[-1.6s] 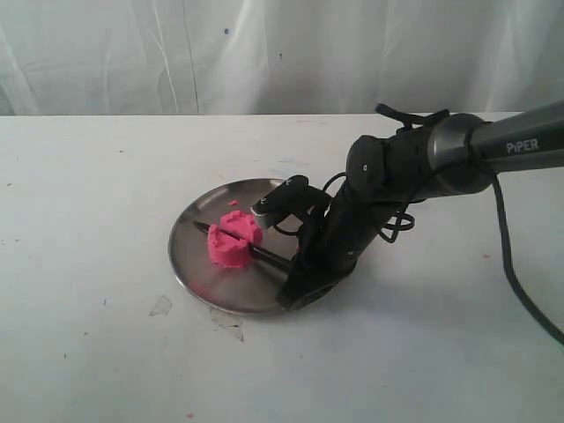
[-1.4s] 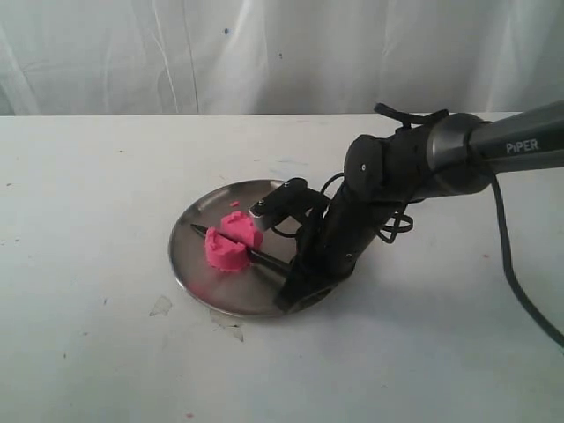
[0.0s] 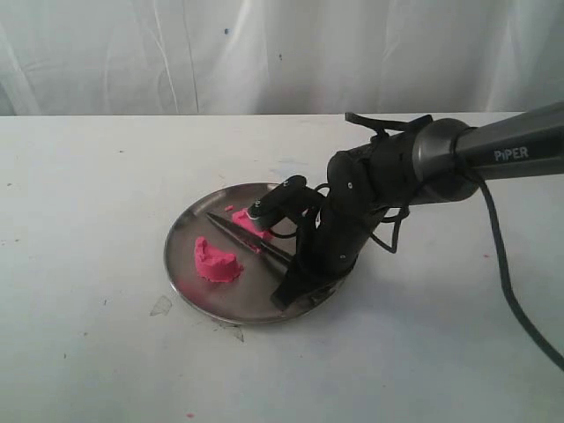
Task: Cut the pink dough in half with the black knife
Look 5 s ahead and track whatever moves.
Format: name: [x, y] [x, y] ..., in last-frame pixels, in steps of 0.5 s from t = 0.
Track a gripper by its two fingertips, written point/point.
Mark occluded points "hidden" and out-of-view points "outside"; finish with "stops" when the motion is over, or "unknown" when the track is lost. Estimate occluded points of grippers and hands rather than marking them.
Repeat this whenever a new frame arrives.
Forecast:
black knife: [266, 247] [254, 257] [253, 254] [274, 223] [304, 222] [297, 225] [293, 230] [286, 241] [281, 251] stops
pink dough half: [216, 262] [216, 262] [216, 262] [216, 262] [215, 263] [207, 272] stops
pink dough half: [252, 227] [253, 229] [253, 229] [253, 229] [251, 230] [240, 234] [236, 234] stops
round metal plate: [258, 254] [258, 254] [258, 254] [258, 254] [257, 255] [247, 259] stops
robot's right gripper: [304, 301]/[313, 291] [292, 314]/[300, 304] [289, 307]/[298, 298] [317, 221]/[329, 214] [330, 270]/[342, 265] [323, 272]/[334, 266] [315, 273]/[327, 267] [301, 269]/[318, 259] [333, 211]/[347, 201] [483, 241]/[483, 241] outside

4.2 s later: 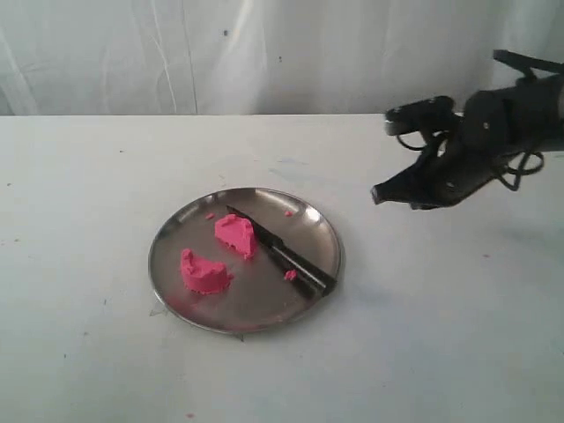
robot's right gripper: [408, 204]/[408, 204] [513, 199]/[513, 199] outside outside outside outside stops

